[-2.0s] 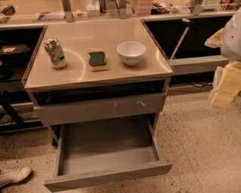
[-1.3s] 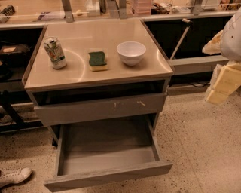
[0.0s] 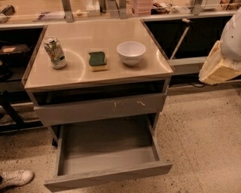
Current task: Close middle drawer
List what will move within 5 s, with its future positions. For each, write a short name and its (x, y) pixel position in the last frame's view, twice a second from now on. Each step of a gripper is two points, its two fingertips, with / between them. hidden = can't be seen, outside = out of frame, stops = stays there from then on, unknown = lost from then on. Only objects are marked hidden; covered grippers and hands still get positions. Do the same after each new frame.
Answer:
robot gripper: (201, 80)/(200, 75) (203, 105)/(203, 99) (205, 129)/(205, 122) (201, 152)/(201, 145) (185, 172)/(184, 165) (175, 179)/(175, 173) (172, 183)/(172, 176) (170, 186)/(170, 180) (164, 191)/(165, 189) (159, 191)/(159, 189) (153, 191)/(154, 189)

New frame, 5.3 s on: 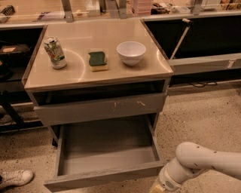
grey wooden drawer: (108, 154) (108, 154) (108, 154) (108, 154) (108, 154) (108, 154) (107, 145) stops
robot gripper: (150, 191)/(150, 189) (147, 188)/(147, 183) (145, 182)/(145, 177) (145, 180)/(145, 175) (145, 180)/(145, 175) (144, 186)/(147, 171) (144, 191)/(152, 160) (143, 191)/(151, 161) (143, 187)/(148, 163) (142, 178)/(145, 164) (141, 170)/(141, 165)

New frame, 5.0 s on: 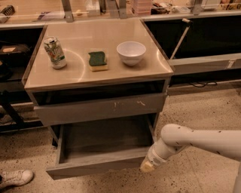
grey wooden drawer: (107, 145) (107, 145) (107, 145) (106, 144) (106, 139) (105, 136) stops
robot gripper: (141, 170)/(141, 165) (140, 168)/(141, 164) (140, 167)/(140, 163) (140, 169)/(141, 160) (139, 177)/(144, 154) (138, 180)/(146, 151) (139, 173)/(142, 157) (138, 166)/(139, 161) (136, 161)/(136, 157) (133, 158)/(134, 154) (132, 156)/(132, 152)

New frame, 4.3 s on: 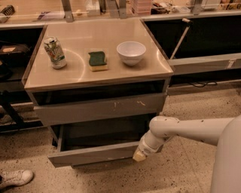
grey wooden drawer: (105, 136) (105, 136) (105, 136) (105, 136) (105, 136) (105, 134) (105, 132) stops
robot gripper: (134, 159)/(134, 155) (132, 157)/(133, 153) (132, 156)/(132, 152) (131, 158)/(133, 151) (130, 163)/(134, 149) (130, 163)/(134, 148) (130, 163)/(134, 147) (131, 160)/(133, 149) (130, 156)/(131, 150) (129, 151)/(129, 147) (128, 149)/(129, 146)

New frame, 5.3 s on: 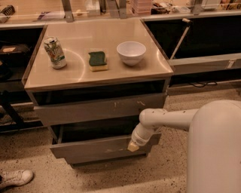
grey wooden drawer: (104, 130) (104, 130) (104, 127) (104, 124) stops
robot gripper: (128, 149)/(129, 146) (128, 149)/(129, 146) (128, 156)/(131, 139) (127, 162)/(133, 134) (127, 161)/(133, 136) (128, 154)/(130, 141) (128, 149)/(129, 146) (127, 147)/(127, 143) (126, 144)/(127, 140) stops

